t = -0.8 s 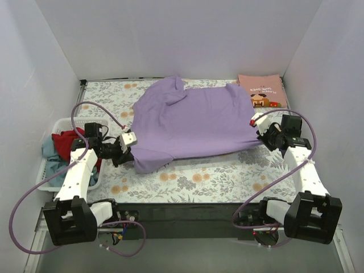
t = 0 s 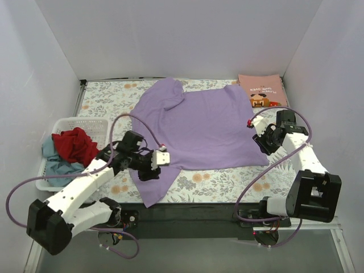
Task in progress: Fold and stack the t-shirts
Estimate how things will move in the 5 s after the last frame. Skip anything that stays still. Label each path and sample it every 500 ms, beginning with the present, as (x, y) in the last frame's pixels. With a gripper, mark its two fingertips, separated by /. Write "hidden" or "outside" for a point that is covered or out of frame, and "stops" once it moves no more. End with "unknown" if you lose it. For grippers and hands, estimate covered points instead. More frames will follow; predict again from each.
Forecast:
purple t-shirt: (191, 133) (191, 133) (191, 133) (191, 134) (191, 139) (191, 145) (192, 151) stops
robot's left gripper: (158, 176)/(161, 181) (165, 185)/(169, 189) (146, 163)/(151, 165) (140, 177)/(144, 178) (142, 169)/(146, 170) (137, 176)/(141, 177) (133, 189)/(137, 190) (151, 105)/(162, 101) (151, 97)/(161, 91) (149, 96)/(159, 89) (147, 92)/(158, 86)
robot's right gripper: (262, 150)/(265, 146) (260, 159)/(262, 157) (260, 148)/(261, 147) (263, 161)/(264, 160) (260, 161)/(261, 160) (261, 166)/(262, 166) (260, 181)/(260, 180) (265, 118)/(269, 116) (258, 115)/(266, 114) (253, 108)/(260, 107) (256, 106)/(256, 106)

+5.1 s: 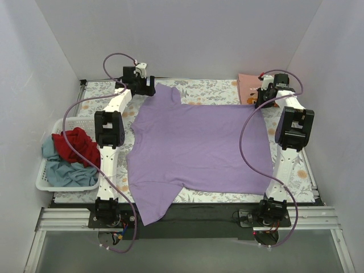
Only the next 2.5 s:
robot's left gripper: (147, 93)/(158, 86) (150, 97)/(157, 93) (159, 96)/(159, 96) (155, 95)/(155, 95) (149, 94)/(149, 94) (145, 112)/(145, 112)
robot's right gripper: (256, 106)/(256, 106) (256, 107)/(256, 107) (255, 108)/(255, 108) (257, 104)/(257, 104) (263, 106)/(263, 106) (263, 117)/(263, 117)

